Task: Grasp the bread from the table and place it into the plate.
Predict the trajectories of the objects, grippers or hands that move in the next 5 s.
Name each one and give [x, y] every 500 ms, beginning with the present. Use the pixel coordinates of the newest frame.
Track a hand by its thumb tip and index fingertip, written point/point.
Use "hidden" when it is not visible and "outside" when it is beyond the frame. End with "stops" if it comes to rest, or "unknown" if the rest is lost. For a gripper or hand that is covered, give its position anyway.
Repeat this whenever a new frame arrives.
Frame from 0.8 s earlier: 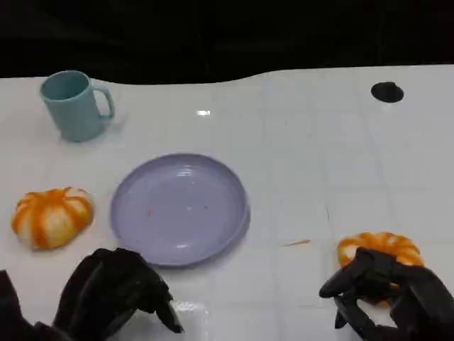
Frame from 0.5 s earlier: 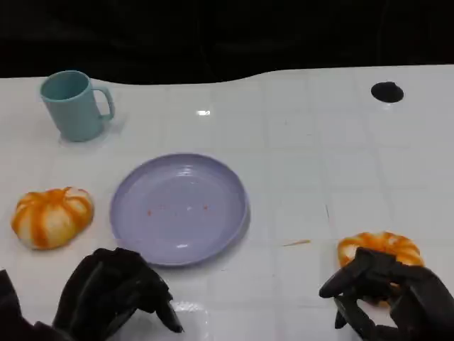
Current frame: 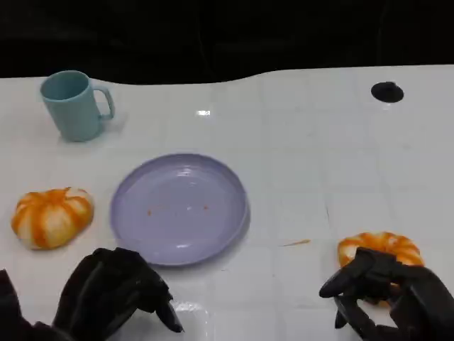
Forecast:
orange-striped bread bun: [381, 269] [381, 269] [381, 269] [381, 269] [381, 269] [381, 269] [381, 269] [379, 267] [378, 261] [378, 252] [383, 242]
left black robot hand: [181, 331]/[170, 298] [180, 331]/[170, 298] [180, 330]/[170, 298] [179, 328]/[170, 296] [179, 328]/[170, 296] [179, 327]/[170, 295] [180, 326]/[171, 295] [182, 326]/[173, 295] [185, 326]/[174, 295] [187, 327]/[176, 295] [189, 327]/[178, 296]
right black robot hand: [337, 298]/[321, 294] [337, 291]/[320, 277] [341, 286]/[321, 258] [355, 293]/[328, 235] [370, 312]/[331, 230] [382, 321]/[336, 228] [384, 317]/[339, 233] [380, 306]/[340, 238] [373, 293]/[341, 241] [366, 281]/[343, 243] [369, 276]/[353, 242]

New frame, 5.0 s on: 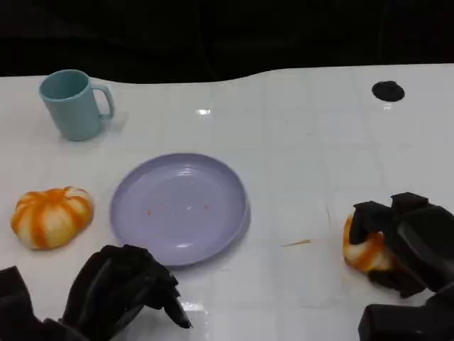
orange-striped bread bun: [383, 242] [343, 217] [297, 199] [246, 191] [213, 188] [197, 202] [191, 212] stops
left black robot hand: [189, 327]/[178, 296] [192, 325]/[180, 295] [193, 328]/[182, 297] [195, 335]/[183, 302] [196, 340]/[185, 307] [198, 340]/[187, 310] stops
right black robot hand: [369, 276]/[353, 242] [329, 250]/[316, 219] [285, 231]/[271, 201] [236, 223]/[219, 192] [206, 218]/[183, 182] [193, 214]/[169, 164] [198, 227]/[171, 163] [219, 259]/[188, 186] [272, 276]/[245, 257] [338, 286]/[317, 288] [353, 293]/[333, 292]

